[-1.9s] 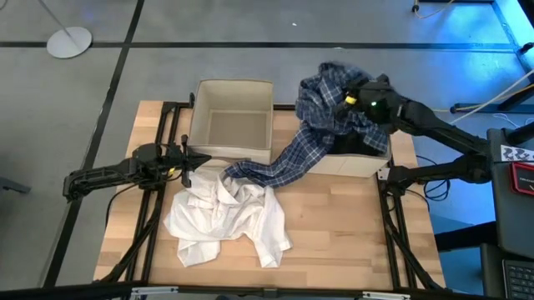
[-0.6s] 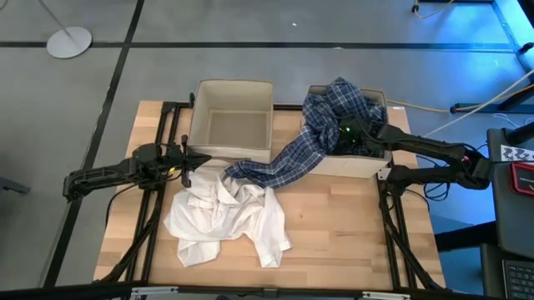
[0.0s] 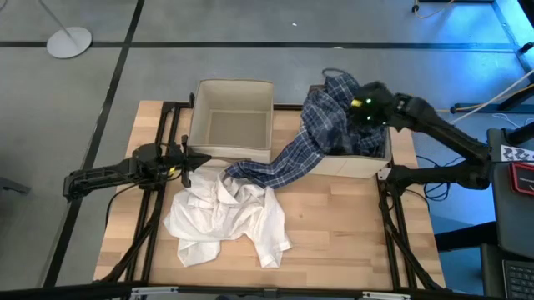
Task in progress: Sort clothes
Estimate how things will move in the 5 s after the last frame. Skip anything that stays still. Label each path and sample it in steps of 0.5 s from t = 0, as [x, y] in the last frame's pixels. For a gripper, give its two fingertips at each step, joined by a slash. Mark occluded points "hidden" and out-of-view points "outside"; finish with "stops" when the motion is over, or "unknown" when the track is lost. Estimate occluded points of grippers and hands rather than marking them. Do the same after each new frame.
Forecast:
robot's right gripper: [343, 114]/[352, 110] [359, 114]/[369, 110] [352, 116]/[361, 112] [308, 144]/[312, 136] [321, 140]/[328, 134] [322, 138]/[329, 133] [315, 139]/[320, 131] [302, 172]/[306, 160] [294, 185]/[291, 177] [294, 184]/[290, 177] [289, 174]/[287, 166]

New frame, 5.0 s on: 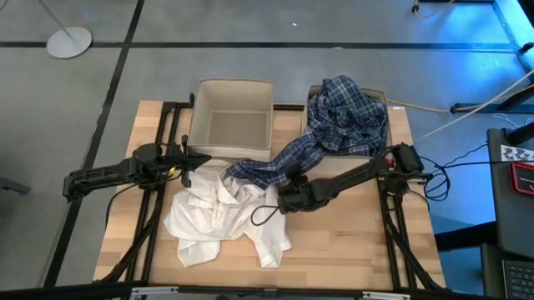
blue plaid shirt: [326, 132] [330, 127] [335, 122] [339, 117] [340, 119] [342, 122] stops
robot's right gripper: [289, 174]/[287, 166] [286, 165]/[286, 165] [295, 137]/[295, 136] [339, 95]/[339, 95] [360, 98]/[360, 98] [346, 129]/[346, 129] [342, 136]/[342, 136] [339, 133]/[344, 130] [341, 104]/[348, 102] [320, 109]/[326, 106] [317, 128]/[322, 126]

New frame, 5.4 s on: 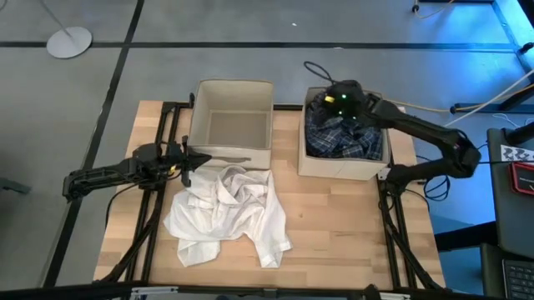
white shirt: [229, 214] [229, 214] [229, 214] [229, 214] [229, 214] [229, 214] [230, 214] [234, 212] [239, 210] [239, 220] [238, 227]
robot's left gripper: [211, 157]/[211, 157] [208, 146]/[209, 155] [204, 154]/[201, 164] [202, 142]/[200, 156] [225, 161]/[223, 177] [220, 194]/[221, 209] [215, 210]/[218, 224] [225, 196]/[232, 209] [234, 202]/[238, 209] [237, 220]/[237, 221] [239, 215]/[239, 216]
robot's right gripper: [316, 106]/[322, 103] [307, 123]/[311, 117] [305, 142]/[309, 135] [301, 151]/[305, 144] [297, 146]/[302, 139] [296, 149]/[300, 142] [294, 154]/[298, 147] [293, 155]/[298, 147] [291, 158]/[295, 151] [289, 175]/[292, 168] [286, 191]/[288, 183]

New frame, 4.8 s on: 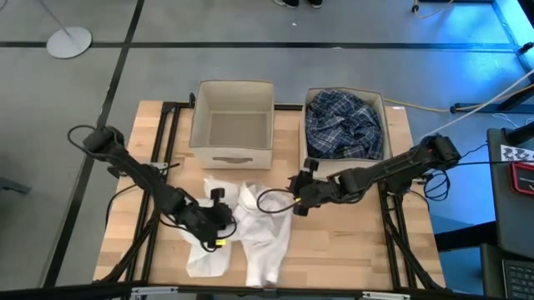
white shirt: [239, 230] [237, 223] [242, 145] [238, 133] [234, 121] [231, 113] [231, 121] stops
robot's left gripper: [238, 217]/[238, 218] [237, 203]/[237, 204] [223, 135]/[224, 137] [195, 65]/[196, 66] [213, 58]/[214, 59] [232, 103]/[233, 104] [247, 116]/[247, 117] [244, 131]/[245, 132] [239, 129]/[241, 138] [235, 108]/[238, 120] [223, 141]/[222, 153]

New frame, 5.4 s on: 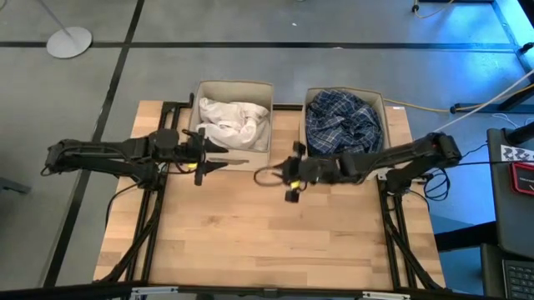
robot's left gripper: [228, 151]/[228, 162] [221, 148]/[222, 160] [219, 159]/[218, 169] [206, 163]/[200, 174] [214, 181]/[209, 191] [219, 165]/[218, 175] stops
robot's right gripper: [272, 177]/[274, 170] [312, 169]/[312, 168] [322, 195]/[322, 195] [319, 191]/[318, 190] [319, 198]/[319, 197] [317, 194]/[316, 194] [321, 192]/[321, 191] [323, 185]/[323, 185] [327, 183]/[327, 183] [332, 181]/[332, 181] [336, 179]/[336, 178]

